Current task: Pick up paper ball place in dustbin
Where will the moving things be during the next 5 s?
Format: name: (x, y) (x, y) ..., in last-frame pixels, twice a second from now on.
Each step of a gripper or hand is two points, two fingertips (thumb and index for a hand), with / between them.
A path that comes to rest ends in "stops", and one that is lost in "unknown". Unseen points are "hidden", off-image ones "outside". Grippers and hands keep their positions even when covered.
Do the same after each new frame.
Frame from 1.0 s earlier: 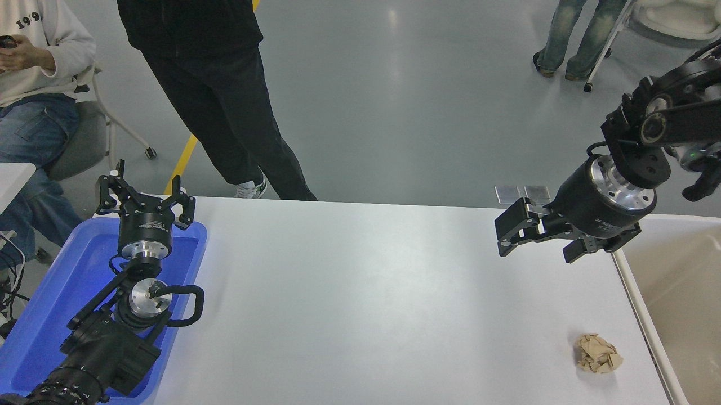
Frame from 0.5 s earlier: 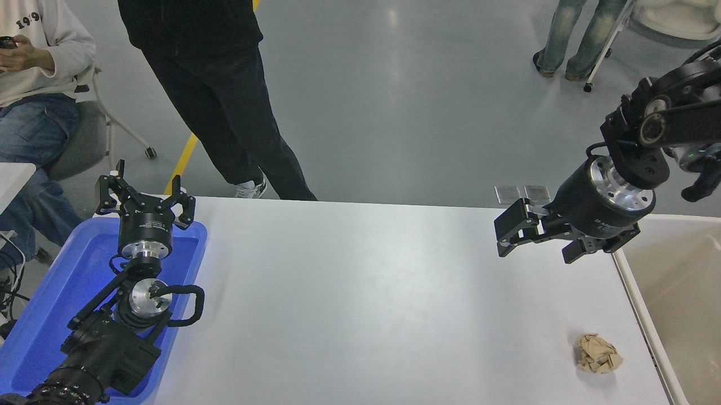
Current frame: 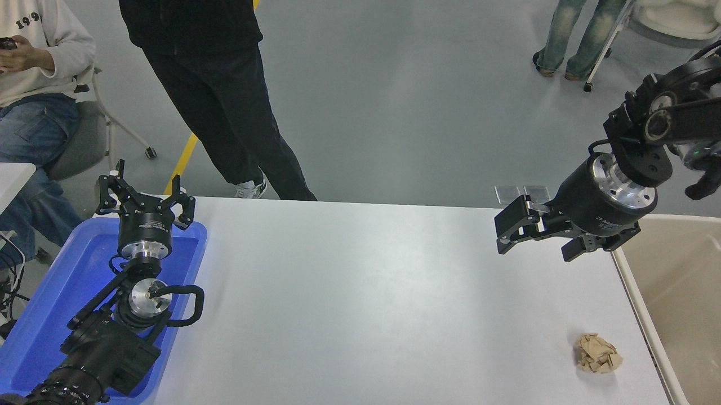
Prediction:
crumpled brown paper ball: (598, 353) (598, 353) (598, 353) (598, 353) (598, 353) (598, 353) (597, 353) (592, 351) (603, 332) (637, 295) (669, 223)
right gripper: (502, 249)/(567, 256) (551, 260)/(616, 265) (593, 299)/(652, 305) (595, 316)/(647, 320) (584, 330)/(626, 334) (578, 338)/(611, 344) (575, 347)/(602, 350) (578, 350)/(595, 352) (596, 330)/(608, 333) (631, 289)/(642, 294) (662, 220)/(673, 224)

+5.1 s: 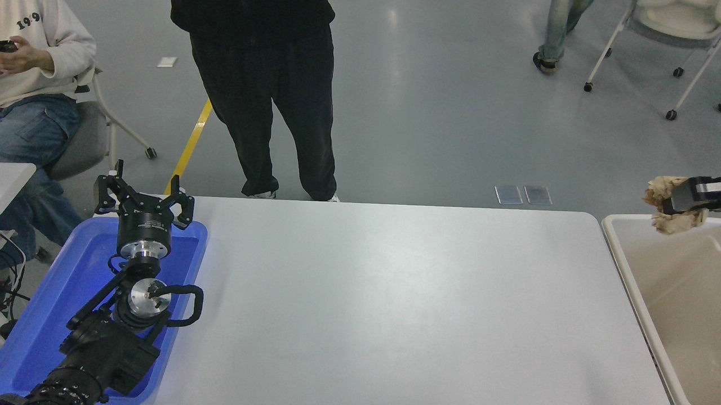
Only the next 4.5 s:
crumpled brown paper ball: (674, 205) hidden hidden hidden hidden (714, 307) hidden hidden hidden hidden
right gripper: (667, 204)/(677, 206) outside outside outside outside (700, 343)/(718, 297) (702, 331)/(716, 284) (706, 311)/(714, 261) (673, 235)/(694, 188) (583, 156)/(623, 112)
standing person's left hand (as seen in image): outside outside outside outside (199, 91)/(198, 100) (193, 84)/(192, 93) (206, 81)/(203, 87) (228, 77)/(219, 78) (300, 85)/(293, 91) (345, 129)/(340, 133)
standing person's right hand (as seen in image): outside outside outside outside outside outside outside (324, 15)/(329, 17) (386, 34)/(393, 37) outside

